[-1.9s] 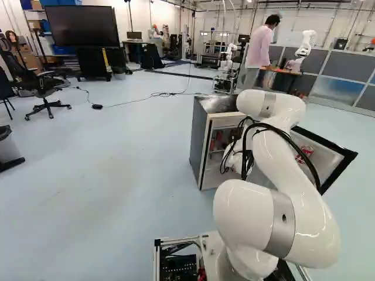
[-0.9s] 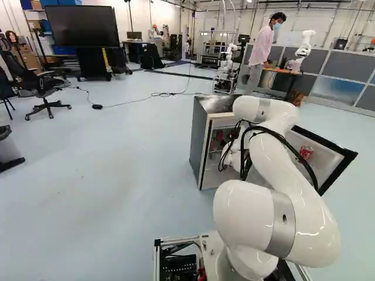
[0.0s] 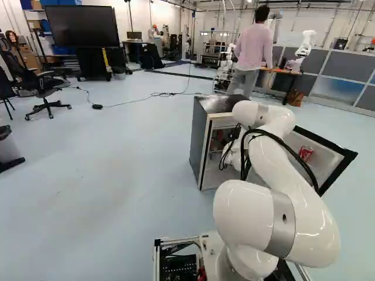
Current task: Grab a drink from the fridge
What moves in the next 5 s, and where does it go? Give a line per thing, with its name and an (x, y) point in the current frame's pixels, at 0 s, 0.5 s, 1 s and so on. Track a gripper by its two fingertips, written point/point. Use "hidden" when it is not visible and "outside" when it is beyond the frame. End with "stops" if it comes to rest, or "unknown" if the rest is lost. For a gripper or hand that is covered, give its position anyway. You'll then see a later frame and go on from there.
robot's right gripper: (225, 138)/(241, 141) (226, 138)/(242, 141) (226, 138)/(243, 140) (227, 138)/(243, 140) (228, 138)/(244, 141) (228, 137)/(244, 140) (232, 137)/(240, 138) stops

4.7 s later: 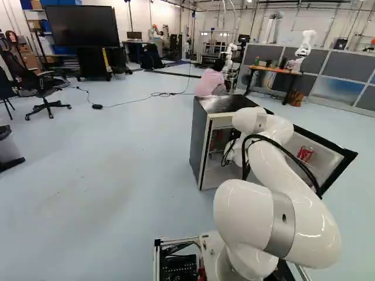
robot's right gripper: (232, 136)/(238, 137) (231, 138)/(237, 139) (229, 141)/(236, 142) (228, 143)/(235, 144) (228, 143)/(235, 144) (228, 143)/(235, 145) (227, 144)/(235, 145) (227, 142)/(235, 144) (227, 138)/(236, 140) (228, 133)/(237, 135) (230, 128)/(239, 129)

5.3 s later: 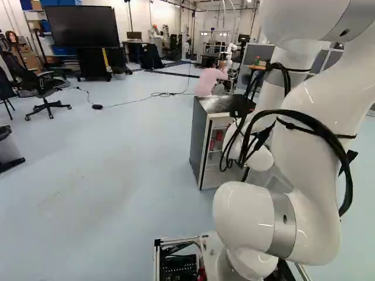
red soda can: hidden (234, 122) (234, 117) (232, 110) (231, 105) hidden hidden hidden hidden hidden hidden
robot's right gripper: (230, 125)/(240, 126) (231, 118)/(240, 119) (231, 112)/(240, 113) (230, 107)/(239, 108) (228, 103)/(237, 103) (226, 103)/(234, 103) (223, 101)/(231, 101) (221, 102)/(229, 102) (221, 103)/(228, 103) (216, 102)/(236, 102) (219, 99)/(241, 100)

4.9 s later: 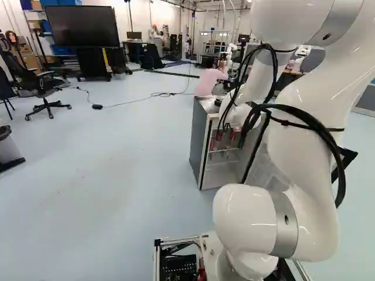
robot's right gripper: (218, 100)/(240, 100) (225, 97)/(248, 97) (234, 93)/(258, 94) (246, 93)/(270, 95) (261, 94)/(286, 101) (272, 96)/(297, 106) (283, 91)/(308, 102) (291, 91)/(318, 102) (299, 95)/(326, 106) (305, 101)/(333, 112) (310, 109)/(337, 120)

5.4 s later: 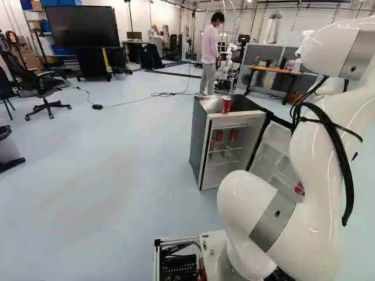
black mini fridge door: (295, 163) (295, 163) (295, 163) (294, 164) (292, 165) (288, 166) (285, 166) (282, 167) (281, 167) stops
robot's right gripper: (313, 115)/(341, 126) (309, 122)/(336, 133) (306, 127)/(332, 138) (302, 131)/(329, 143) (301, 134)/(327, 145) (301, 134)/(327, 145) (302, 136)/(328, 148) (305, 133)/(333, 145) (312, 126)/(342, 138) (322, 121)/(353, 133) (315, 132)/(344, 144)

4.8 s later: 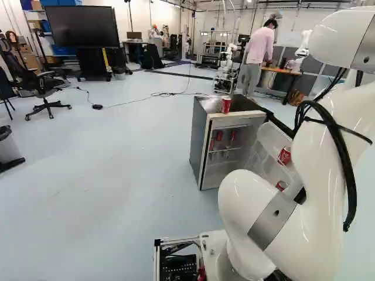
black mini fridge door: (280, 167) (278, 168) (276, 168) (267, 169) (255, 169) (245, 166) (239, 163) (236, 159) (233, 156) stops
robot's right gripper: (318, 126)/(349, 139) (309, 139)/(338, 153) (303, 150)/(333, 165) (298, 155)/(328, 170) (290, 156)/(319, 171) (283, 158)/(314, 173) (278, 157)/(309, 171) (271, 155)/(303, 165) (261, 156)/(291, 162) (248, 158)/(276, 160) (235, 154)/(260, 155)

